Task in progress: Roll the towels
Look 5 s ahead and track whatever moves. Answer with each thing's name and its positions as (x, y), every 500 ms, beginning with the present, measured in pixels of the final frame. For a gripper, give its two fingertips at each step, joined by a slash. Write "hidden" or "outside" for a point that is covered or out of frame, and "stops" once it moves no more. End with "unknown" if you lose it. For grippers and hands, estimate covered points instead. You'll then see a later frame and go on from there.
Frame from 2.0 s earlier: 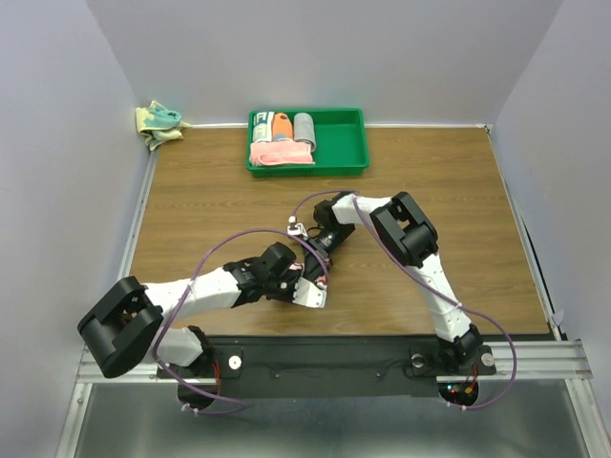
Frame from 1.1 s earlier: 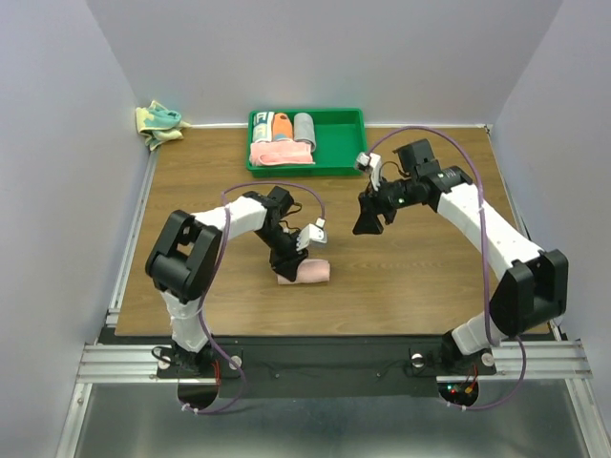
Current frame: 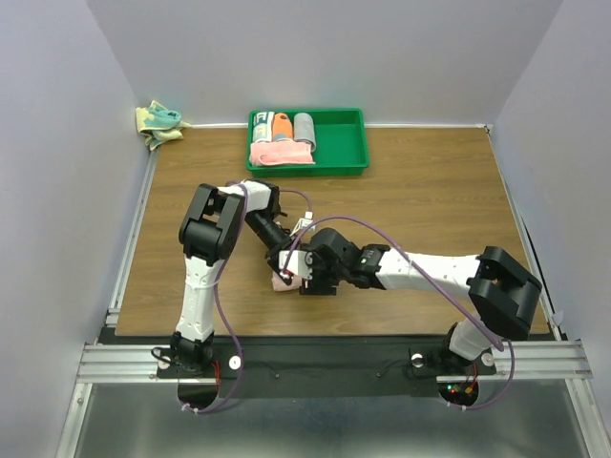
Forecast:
pale pink rolled towel: (298, 278) (295, 280) (302, 271) (318, 251) (325, 216) (329, 177) (334, 137) (327, 132) stops
robot's left gripper: (292, 282)/(292, 284) (290, 284)/(290, 286) (285, 281)/(285, 284) (251, 223)/(257, 241) (253, 221)/(264, 240) (257, 233)/(269, 249) (258, 232)/(269, 248) (258, 232)/(270, 248) (258, 232)/(270, 248) (258, 231)/(270, 247) (219, 172)/(244, 185)
robot's right gripper: (314, 284)/(314, 259) (307, 291)/(305, 269) (301, 283)/(301, 276) (321, 271)/(323, 266) (344, 153)/(349, 152) (349, 133)/(355, 133) (339, 143)/(345, 143) (329, 139)/(334, 140) (320, 136)/(341, 140) (323, 142)/(346, 146) (328, 113)/(355, 111)

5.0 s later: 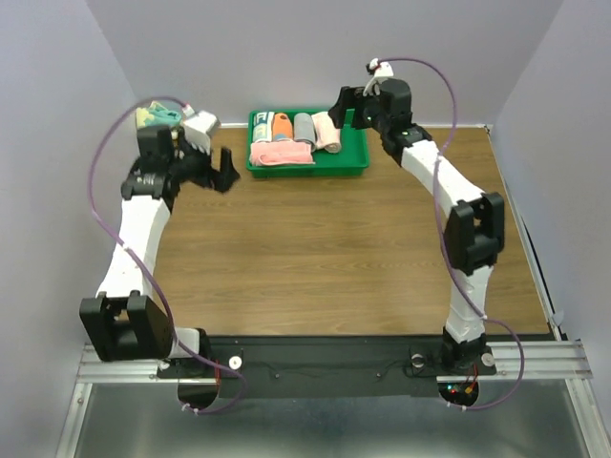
yellow and teal hippo towel: (158, 124) (158, 124) (158, 124) (158, 124) (160, 124) (170, 129) (190, 158) (230, 199) (265, 186) (338, 271) (338, 271)
robot's left gripper: (212, 162)/(239, 175) (156, 129)/(183, 129) (143, 131)/(168, 123) (148, 137)/(169, 126) (158, 118)/(158, 118) (157, 93)/(157, 93) (185, 113)/(185, 113) (248, 201)/(248, 201) (294, 197)/(294, 197) (318, 191)/(329, 222) (296, 216)/(304, 242)
robot's right gripper: (330, 111)/(357, 107) (348, 170)/(375, 161) (348, 187)/(373, 179) (348, 188)/(373, 181) (348, 187)/(374, 180) (348, 187)/(373, 178) (363, 182)/(388, 168) (371, 215)/(395, 202) (401, 205)/(426, 198) (410, 217)/(427, 213) (389, 247)/(405, 243)

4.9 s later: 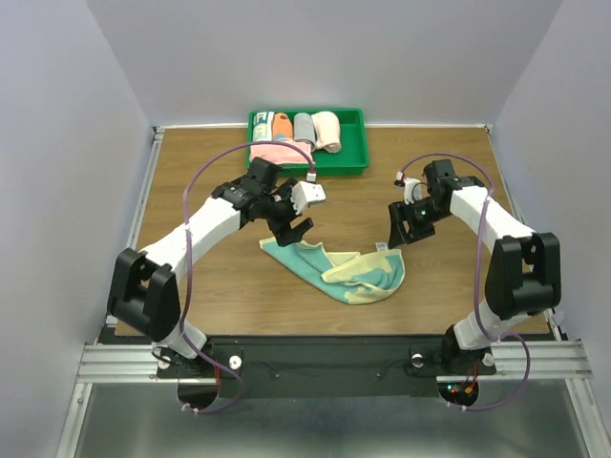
yellow and teal hippo towel: (338, 271) (338, 271) (335, 263) (329, 255) (327, 266) (327, 273) (330, 269) (319, 254) stops
robot's left gripper: (293, 213)/(302, 239) (313, 230)/(316, 255) (315, 236)/(315, 236) (276, 276)/(276, 276) (276, 315)/(270, 328) (266, 273)/(266, 274) (273, 260)/(273, 260) (264, 223)/(265, 226) (241, 193)/(246, 200) (235, 183)/(241, 189) (233, 186)/(241, 194)
robot's right gripper: (389, 247)/(405, 243) (388, 252)/(401, 250) (394, 249)/(394, 249) (413, 223)/(413, 223) (417, 247)/(417, 247) (419, 268)/(429, 263) (406, 241)/(410, 240) (393, 270)/(396, 269) (398, 215)/(406, 213) (399, 211)/(407, 209) (391, 218)/(398, 217)

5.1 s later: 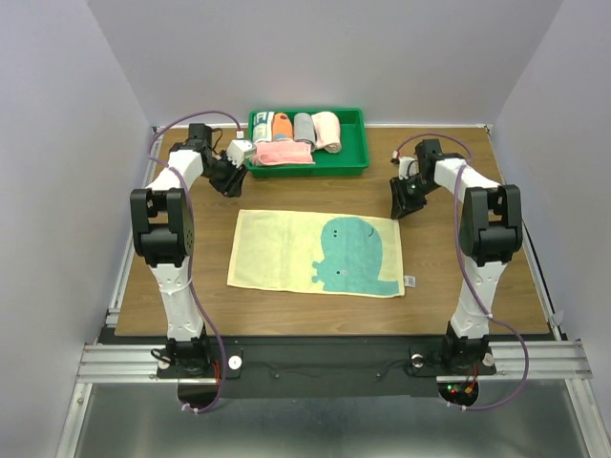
yellow and teal hippo towel: (317, 253) (317, 253) (317, 253) (317, 253) (317, 253) (317, 253) (316, 254) (316, 255) (316, 254) (317, 249) (320, 238)
robot's left gripper: (234, 187)/(241, 195) (236, 193)/(244, 201) (238, 195)/(246, 202) (240, 196)/(247, 204) (240, 196)/(247, 204) (241, 198)/(248, 206) (242, 203)/(248, 210) (238, 209)/(244, 215) (239, 211)/(243, 215) (242, 208)/(242, 208) (240, 200)/(240, 200)
robot's right gripper: (392, 218)/(398, 217) (390, 222)/(393, 221) (394, 218)/(394, 218) (394, 211)/(400, 209) (395, 224)/(402, 222) (393, 224)/(393, 224) (392, 224)/(392, 224) (392, 224)/(392, 224) (391, 222)/(391, 222) (392, 213)/(392, 213) (396, 202)/(396, 202)

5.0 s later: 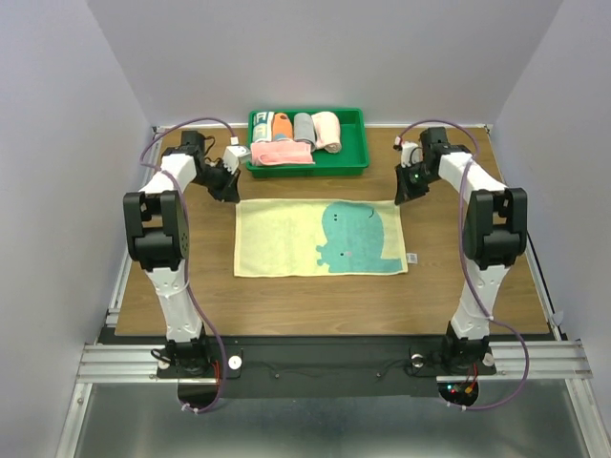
yellow and teal hippo towel: (320, 238) (320, 250) (321, 257) (321, 258) stops
robot's left gripper: (240, 200)/(240, 200) (235, 227)/(235, 227) (234, 265)/(234, 265) (238, 266)/(238, 266) (238, 266)/(238, 266) (238, 265)/(238, 265) (238, 264)/(238, 264) (237, 261)/(237, 261) (235, 261)/(237, 272) (248, 250)/(250, 252) (245, 248)/(245, 248)
robot's right gripper: (396, 202)/(396, 202) (403, 217)/(403, 217) (406, 251)/(406, 251) (405, 256)/(405, 256) (406, 248)/(406, 248) (405, 273)/(405, 273) (405, 271)/(405, 271) (406, 266)/(406, 266) (400, 258)/(408, 247) (392, 253)/(396, 250) (395, 255)/(398, 253)

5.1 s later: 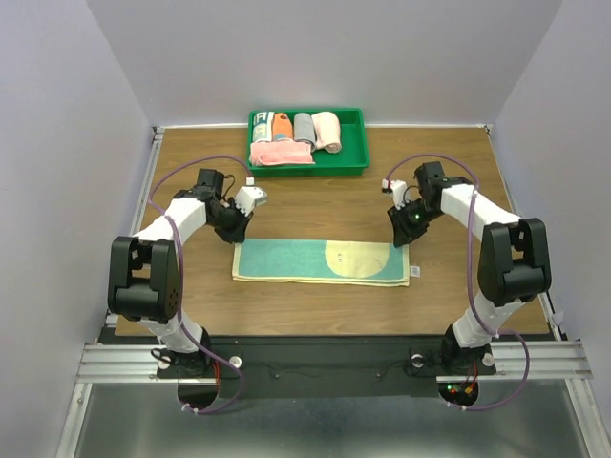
yellow and teal hippo towel: (321, 261) (322, 262) (323, 262) (324, 262) (324, 261) (324, 254) (325, 253) (324, 253) (322, 251) (314, 249) (305, 249)
robot's left gripper: (244, 239)/(244, 239) (242, 235)/(242, 235) (242, 232)/(242, 232) (245, 231)/(245, 231) (249, 249)/(249, 249) (250, 247)/(251, 247) (250, 235)/(256, 240) (251, 231)/(258, 236) (250, 231)/(258, 237) (245, 228)/(257, 237) (237, 223)/(257, 236)
robot's right gripper: (395, 246)/(398, 243) (401, 249)/(403, 247) (402, 249)/(404, 247) (404, 248)/(404, 248) (405, 248)/(405, 248) (399, 232)/(407, 226) (406, 239)/(419, 236) (403, 251)/(409, 251) (403, 246)/(403, 246) (387, 233)/(387, 233) (349, 238)/(349, 238)

